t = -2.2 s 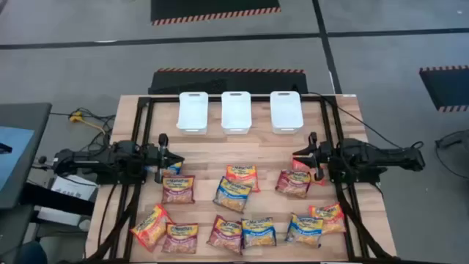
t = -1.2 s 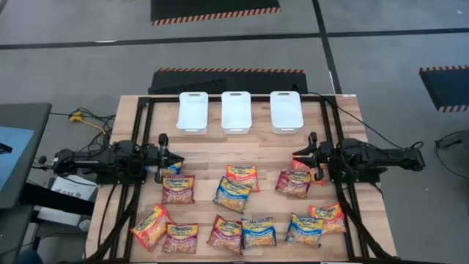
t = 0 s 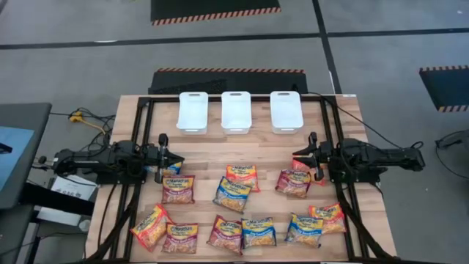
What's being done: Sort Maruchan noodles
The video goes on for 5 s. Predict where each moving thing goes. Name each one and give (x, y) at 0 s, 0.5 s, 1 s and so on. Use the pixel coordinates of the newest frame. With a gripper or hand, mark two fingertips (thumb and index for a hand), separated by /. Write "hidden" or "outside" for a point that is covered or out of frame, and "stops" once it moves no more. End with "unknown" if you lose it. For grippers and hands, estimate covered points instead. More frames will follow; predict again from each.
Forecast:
robot's right gripper: (293, 159)/(292, 154) (293, 159)/(292, 154) (293, 159)/(292, 154) (292, 157)/(292, 152) (293, 156)/(292, 151) (293, 155)/(293, 150) (299, 143)/(300, 137) (318, 133)/(320, 121) (317, 119)/(321, 104) (297, 140)/(300, 131) (295, 156)/(300, 148)

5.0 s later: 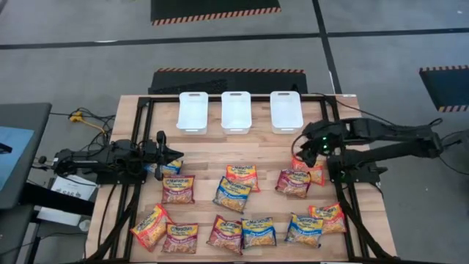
maroon noodle packet: (293, 183) (293, 183) (293, 183) (293, 184) (293, 184) (292, 184) (291, 184) (287, 163) (283, 143) (279, 122) (281, 108)
robot's right gripper: (295, 156)/(300, 148) (294, 173)/(298, 165) (294, 175)/(298, 167) (293, 177)/(296, 169) (292, 180)/(295, 172) (294, 176)/(294, 176) (289, 174)/(289, 174) (285, 167)/(285, 167) (283, 153)/(283, 153) (284, 117)/(284, 117) (291, 89)/(291, 89)

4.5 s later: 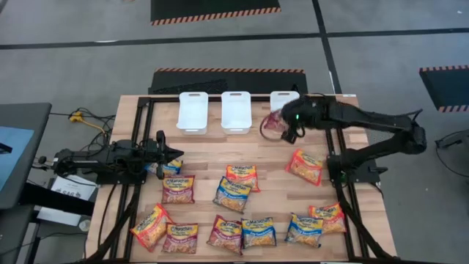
maroon noodle packet: (279, 122) (281, 108) (283, 95) (283, 97) (286, 100) stops
human hand: outside outside (328, 260)/(330, 252) (324, 255)/(328, 247) (323, 254)/(327, 246) (316, 254)/(321, 245) (311, 252)/(316, 242) (311, 254)/(316, 241) (310, 257)/(315, 245) outside outside
robot's left gripper: (184, 153)/(184, 153) (183, 147)/(183, 147) (181, 142)/(181, 142) (181, 140)/(181, 140) (180, 139)/(180, 139) (180, 139)/(180, 139) (180, 139)/(180, 139) (180, 139)/(180, 139) (180, 139)/(180, 139) (179, 135)/(179, 136) (172, 127)/(176, 134)
robot's right gripper: (284, 117)/(284, 117) (291, 89)/(291, 89) (286, 86)/(286, 86) (285, 93)/(285, 93) (288, 91)/(288, 91) (284, 98)/(284, 98) (282, 93)/(282, 93) (282, 96)/(282, 94) (284, 93)/(284, 87) (267, 97)/(269, 90) (256, 111)/(259, 104)

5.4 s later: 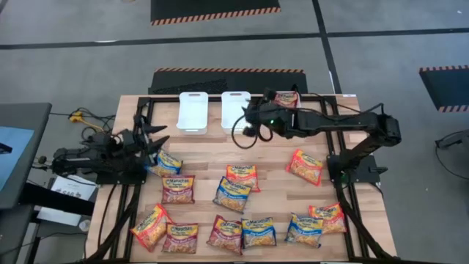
robot's left gripper: (167, 127)/(169, 136) (178, 120)/(179, 129) (211, 136)/(212, 142) (222, 157)/(222, 161) (224, 169)/(225, 173) (224, 175)/(225, 178) (227, 183)/(228, 186) (227, 187)/(228, 189) (230, 187)/(230, 187) (227, 186)/(227, 186) (224, 180)/(224, 180)
robot's right gripper: (242, 107)/(246, 99) (242, 77)/(248, 69) (250, 80)/(255, 71) (250, 81)/(256, 72) (251, 83)/(256, 74) (251, 83)/(257, 75) (251, 83)/(257, 75) (252, 84)/(257, 75) (252, 84)/(257, 75) (251, 95)/(256, 88) (251, 127)/(257, 117)

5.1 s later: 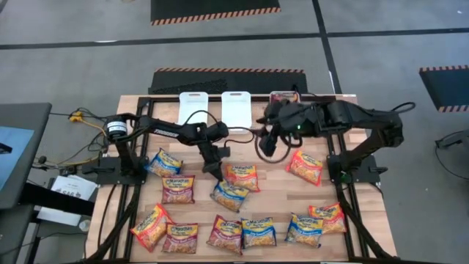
blue noodle packet: (229, 195) (228, 195) (227, 195) (228, 195) (228, 195) (229, 196) (231, 197) (233, 195) (239, 180) (244, 156) (248, 133)
robot's left gripper: (224, 181)/(224, 181) (222, 182)/(222, 182) (221, 183)/(221, 183) (222, 183)/(221, 183) (223, 183)/(223, 183) (224, 182)/(224, 182) (226, 181)/(226, 181) (228, 177)/(228, 177) (234, 162)/(232, 162) (241, 137)/(239, 137) (240, 110)/(238, 110)
robot's right gripper: (251, 133)/(257, 123) (244, 166)/(250, 157) (242, 182)/(246, 172) (236, 189)/(239, 179) (235, 195)/(237, 186) (235, 198)/(237, 189) (237, 198)/(237, 198) (242, 198)/(242, 198) (248, 180)/(248, 180) (253, 158)/(253, 158) (258, 134)/(258, 134)

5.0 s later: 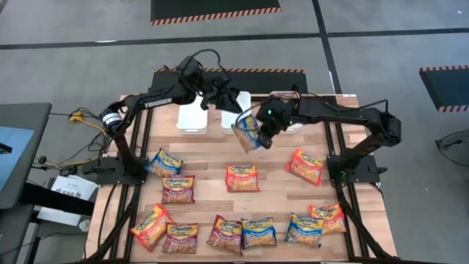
blue noodle packet: (248, 133) (248, 103) (245, 79) (239, 80) (235, 82) (237, 88) (238, 96) (240, 99) stops
human hand: outside outside outside outside (272, 248)/(270, 234) (268, 252)/(263, 233) (262, 252)/(258, 233) (259, 251)/(253, 232) (258, 250)/(251, 231) (259, 254)/(255, 237) (261, 260)/(260, 244)
robot's left gripper: (240, 110)/(238, 110) (222, 89)/(221, 90) (207, 80)/(205, 81) (193, 70)/(192, 71) (191, 85)/(191, 86) (191, 89)/(191, 90) (191, 90)/(191, 91) (189, 97)/(189, 98) (189, 98)/(189, 99) (189, 98)/(189, 99) (186, 104)/(186, 105)
robot's right gripper: (258, 134)/(258, 134) (258, 103)/(258, 103) (255, 82)/(255, 82) (245, 68)/(245, 68) (245, 81)/(245, 81) (245, 87)/(245, 87) (247, 91)/(247, 91) (246, 90)/(246, 90) (246, 90)/(245, 88) (242, 90)/(241, 87) (241, 82)/(241, 78)

